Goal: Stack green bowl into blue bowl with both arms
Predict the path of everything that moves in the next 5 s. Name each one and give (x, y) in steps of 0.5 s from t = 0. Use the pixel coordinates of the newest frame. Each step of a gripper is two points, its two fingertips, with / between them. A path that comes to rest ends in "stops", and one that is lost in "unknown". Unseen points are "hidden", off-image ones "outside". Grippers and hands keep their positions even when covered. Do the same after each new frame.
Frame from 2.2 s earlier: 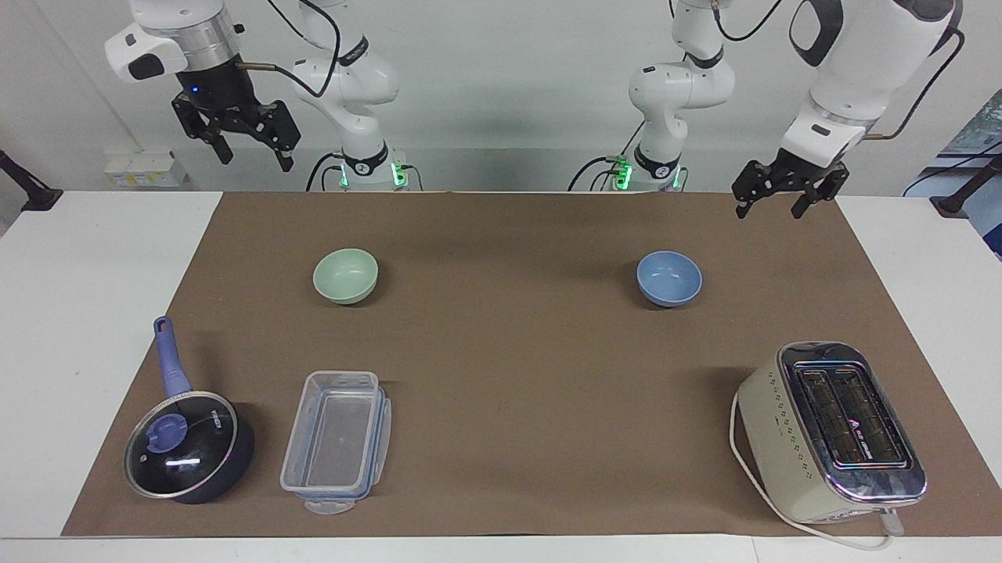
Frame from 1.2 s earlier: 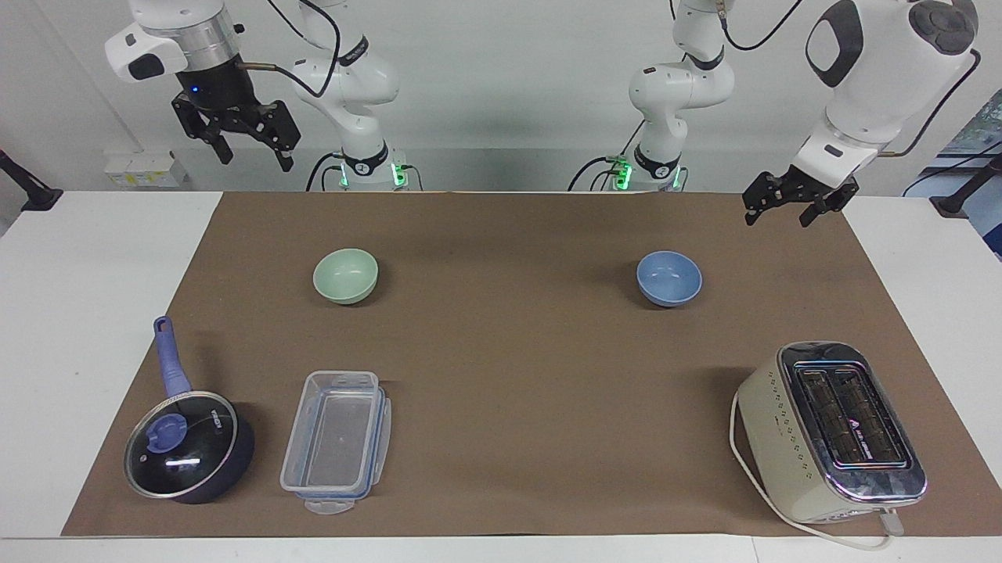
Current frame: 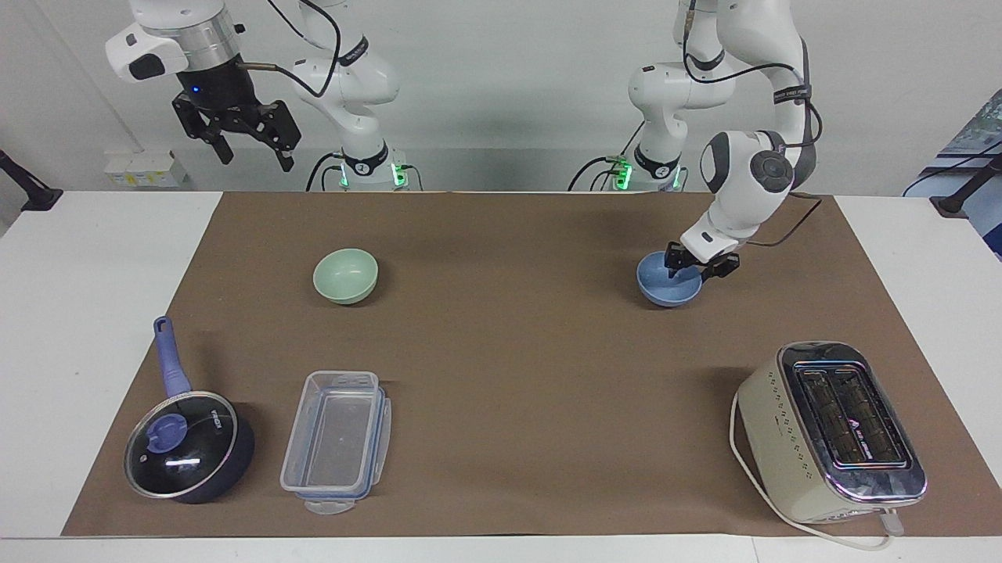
blue bowl: (669, 278) (661, 274) (635, 259) (567, 250) (532, 257) stops
robot's left gripper: (673, 276)/(704, 280) (691, 279)/(692, 279) (667, 267)/(669, 267) (586, 253)/(588, 254) (557, 263)/(567, 263) (592, 274)/(632, 274) (700, 270)/(744, 270) (746, 224)/(799, 221) stops
robot's right gripper: (229, 159)/(287, 167) (229, 159)/(287, 167) (229, 159)/(287, 167) (229, 159)/(287, 167) (230, 159)/(287, 167) (230, 159)/(287, 167) (229, 159)/(287, 167) (230, 159)/(287, 167) (230, 160)/(287, 168) (250, 202)/(303, 209) (284, 252)/(329, 258)

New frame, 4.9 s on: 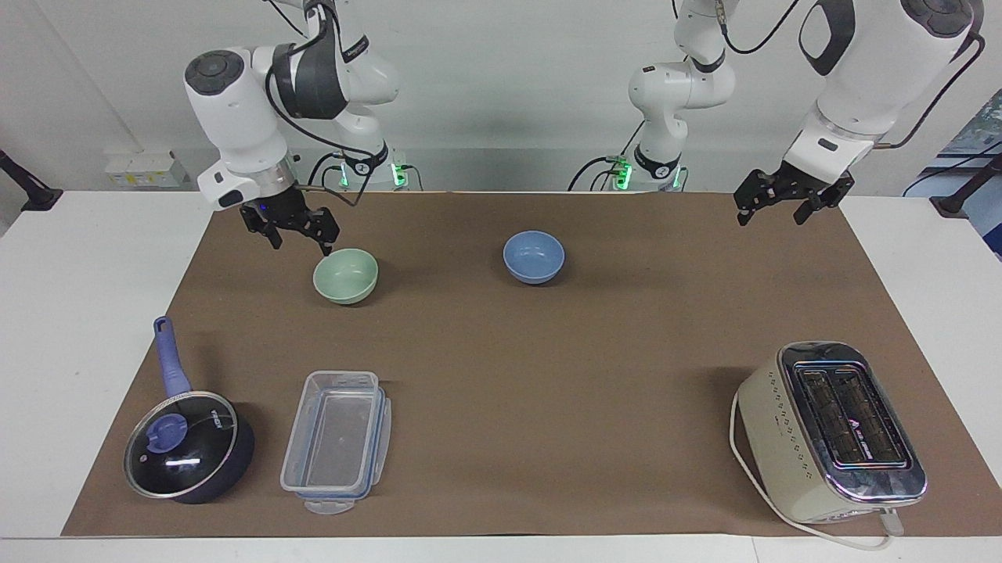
green bowl: (344, 275) (344, 275) (344, 275) (347, 275) (359, 268) (411, 244) (494, 224) (535, 237) (535, 246) stops
robot's right gripper: (279, 245)/(326, 252) (300, 272)/(341, 277) (298, 281)/(338, 285) (315, 281)/(330, 282) (330, 268)/(332, 268) (415, 236)/(418, 236) (486, 225)/(489, 225) (507, 246)/(509, 246) (506, 249)/(508, 249) (498, 249)/(518, 248) (451, 233)/(495, 231)

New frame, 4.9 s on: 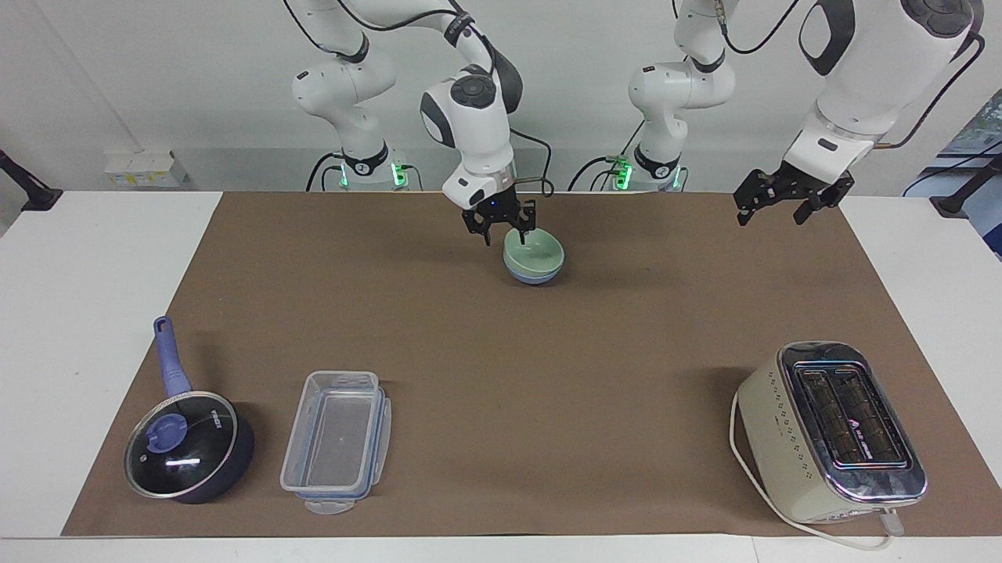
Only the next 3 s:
robot's right gripper: (465, 236)/(506, 235) (344, 212)/(392, 214) (250, 181)/(305, 188) (229, 172)/(286, 180) stops

